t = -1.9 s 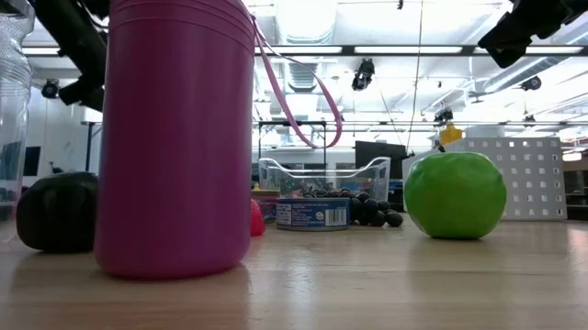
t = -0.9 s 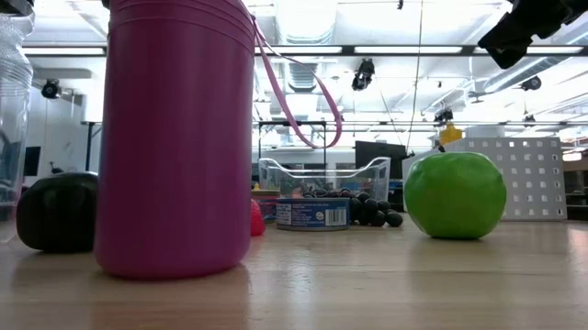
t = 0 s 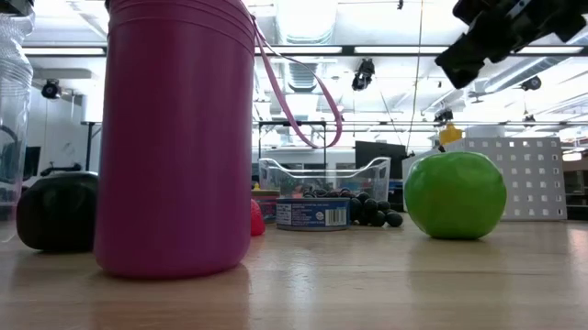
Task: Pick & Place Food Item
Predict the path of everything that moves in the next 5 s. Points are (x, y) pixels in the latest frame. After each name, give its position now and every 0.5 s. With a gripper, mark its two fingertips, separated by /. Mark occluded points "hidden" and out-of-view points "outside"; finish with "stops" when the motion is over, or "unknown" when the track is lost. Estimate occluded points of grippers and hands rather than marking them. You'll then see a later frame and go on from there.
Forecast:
green apple: (455, 195) (455, 195) (455, 195) (455, 195) (455, 195) (464, 195) (505, 195) (524, 195) stops
robot's right gripper: (437, 60)/(436, 62) (405, 68)/(404, 69) (366, 106)/(365, 107) (355, 154)/(354, 155) (342, 176)/(342, 177) (384, 168)/(383, 169) (451, 174)/(448, 175) (364, 137)/(362, 138) (345, 171)/(343, 171) (348, 182)/(347, 182) (347, 193)/(345, 192)

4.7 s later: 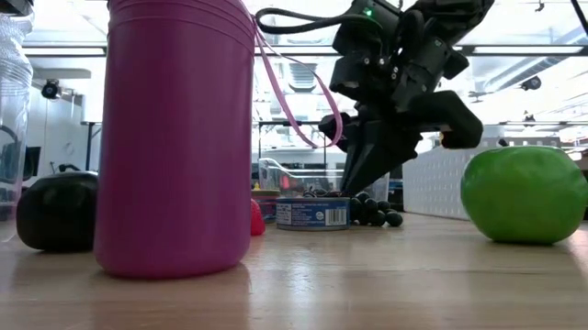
blue tuna can: (312, 214) (314, 213) (316, 213) (327, 204) (342, 193) (353, 190) stops
green apple: (524, 195) (524, 195) (524, 195) (535, 192) (550, 189) (550, 189) (540, 190) stops
robot's right gripper: (349, 191)/(347, 190) (348, 193)/(346, 193) (347, 203)/(345, 202) (355, 205)/(353, 205) (366, 215)/(364, 214) (364, 212)/(362, 212) (363, 211)/(362, 211) (373, 176)/(371, 176) (404, 101)/(403, 101) (412, 91)/(412, 92) (405, 94)/(406, 95)

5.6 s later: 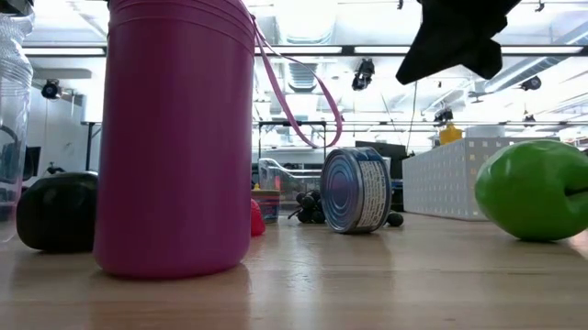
blue tuna can: (356, 190) (356, 190) (356, 190) (356, 190) (356, 190) (356, 190) (356, 190) (356, 190) (356, 190) (352, 189) (354, 170)
robot's right gripper: (401, 80)/(402, 81) (371, 82)/(372, 83) (371, 84)/(374, 86) (359, 99)/(378, 108) (350, 112)/(380, 124) (344, 120)/(381, 133) (342, 140)/(381, 149) (330, 163)/(372, 175) (333, 171)/(366, 182) (349, 183)/(363, 186) (351, 162)/(365, 166)

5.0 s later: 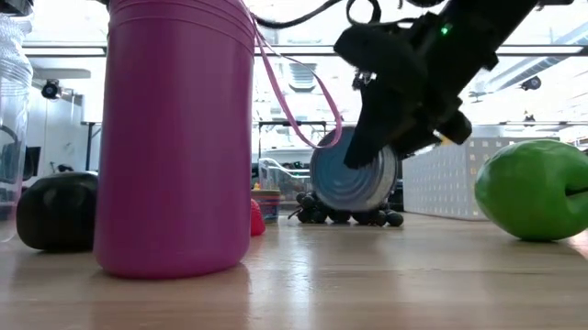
blue tuna can: (354, 170) (359, 107) (355, 69) (348, 104) (345, 149) (349, 176) (354, 185) (356, 191) (356, 194) stops
robot's right gripper: (351, 162)/(365, 166) (360, 95)/(370, 100) (357, 61)/(363, 65) (350, 110)/(355, 109) (342, 153)/(347, 150) (351, 178)/(355, 172) (354, 181)/(358, 174) (353, 184)/(358, 174) (341, 182)/(346, 177) (340, 170)/(345, 166) (339, 96)/(342, 96)

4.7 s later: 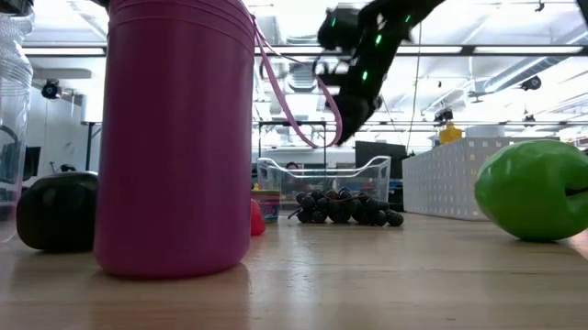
robot's left gripper: (191, 12)/outside (190, 13)/outside (193, 7)/outside (195, 0)/outside outside outside outside outside (185, 5)/outside (167, 1)/outside (174, 49)/(163, 13)
robot's right gripper: (338, 143)/(343, 140) (351, 67)/(351, 70) (401, 26)/(397, 31) (424, 18)/(424, 18) (428, 14)/(428, 14) stops

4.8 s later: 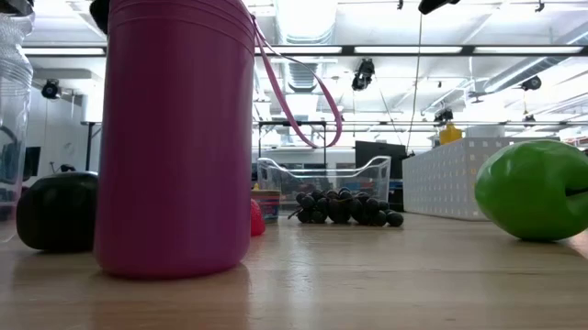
blue water bottle: hidden hidden hidden hidden hidden hidden hidden hidden hidden (216, 119) (252, 97)
robot's left gripper: (165, 33)/outside (189, 72)/(171, 39) (195, 96)/(173, 65) (206, 89)/(184, 52) (214, 94)/(192, 56) (229, 91)/(207, 49) (232, 93)/(211, 50) (232, 92)/(218, 61) (230, 87)/(222, 67) (241, 62)/(234, 39) (265, 22)/outside

